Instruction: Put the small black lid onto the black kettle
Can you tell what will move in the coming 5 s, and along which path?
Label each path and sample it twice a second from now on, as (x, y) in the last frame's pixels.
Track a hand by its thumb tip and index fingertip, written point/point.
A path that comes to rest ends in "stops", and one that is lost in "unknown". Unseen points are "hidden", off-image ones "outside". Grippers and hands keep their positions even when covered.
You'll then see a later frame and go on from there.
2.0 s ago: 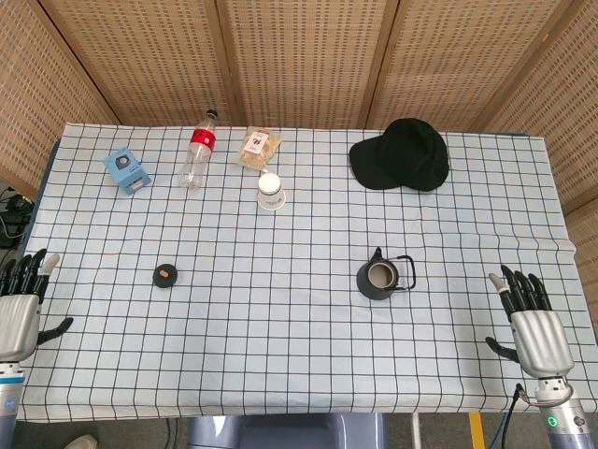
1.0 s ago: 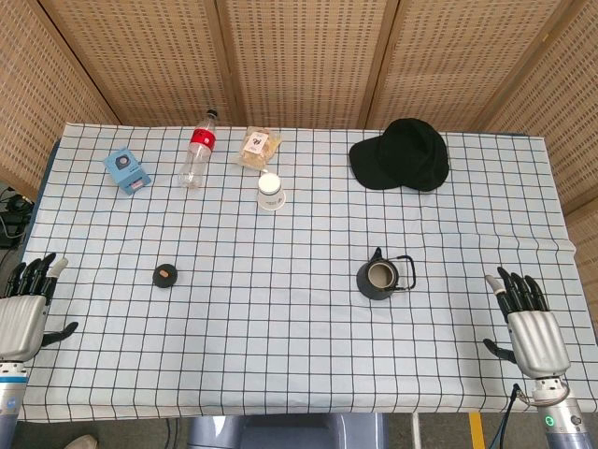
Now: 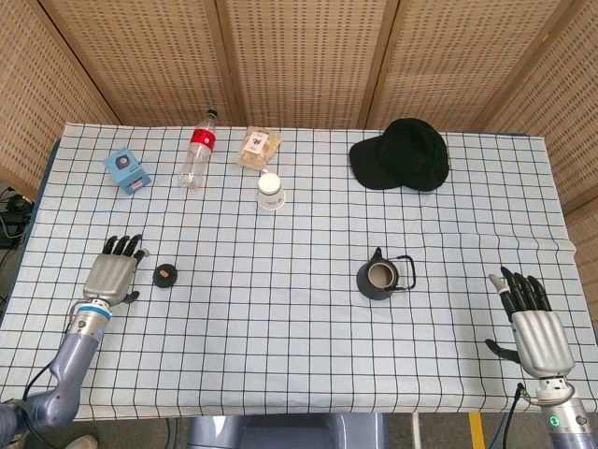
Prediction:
small black lid: (165, 275) (165, 275) (170, 274) (198, 262) (253, 249) (266, 252) stops
left robot hand: (138, 293)/(147, 253) (154, 292)/(163, 254) (160, 288)/(169, 254) (187, 276)/(198, 240) (241, 264)/(255, 226) (235, 269)/(251, 220) (145, 293)/(148, 232) (78, 321)/(66, 256) (66, 323)/(50, 256) (68, 323)/(52, 256) (71, 322)/(57, 255)
right robot hand: (486, 340)/(491, 275) (487, 340)/(491, 275) (486, 340)/(491, 275) (487, 340)/(492, 274) (491, 338)/(498, 272) (493, 340)/(500, 274) (482, 342)/(484, 277) (434, 331)/(429, 274) (352, 310)/(340, 264) (303, 289)/(295, 248) (288, 275)/(280, 235)

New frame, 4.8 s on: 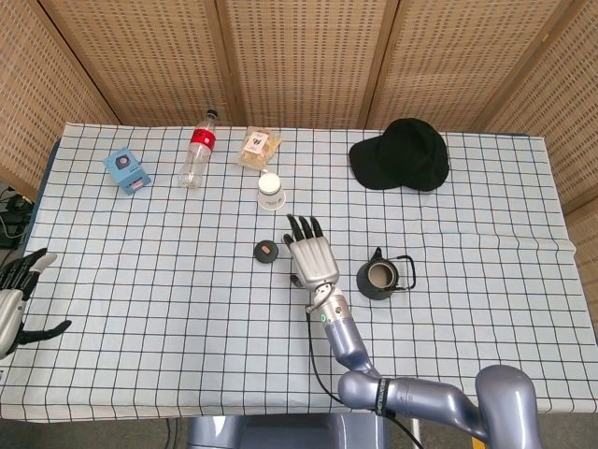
small black lid: (266, 252) (266, 252) (266, 252) (266, 252) (266, 252) (268, 251) (274, 243) (342, 247) (362, 257) (379, 267) (380, 272)
left robot hand: (70, 322)/(55, 255) (73, 321)/(59, 255) (76, 321)/(63, 254) (75, 322)/(63, 255) (76, 323)/(65, 257) (77, 324)/(67, 258) (75, 324)/(63, 256) (70, 324)/(55, 255) (73, 326)/(60, 258) (76, 329)/(64, 261) (79, 332)/(69, 263)
right robot hand: (292, 276)/(285, 236) (282, 273)/(274, 234) (273, 271)/(264, 232) (270, 271)/(262, 233) (267, 268)/(259, 235) (268, 267)/(260, 233) (274, 260)/(266, 224) (341, 265)/(337, 228) (361, 275)/(359, 238) (377, 284)/(375, 247) (378, 289)/(374, 251)

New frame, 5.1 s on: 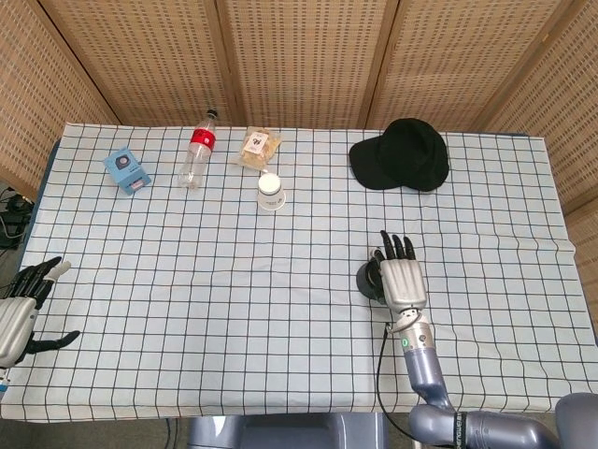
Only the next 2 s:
right robot hand: (378, 290)/(373, 252) (375, 299)/(367, 254) (378, 301)/(371, 261) (377, 306)/(370, 268) (389, 308)/(383, 264)

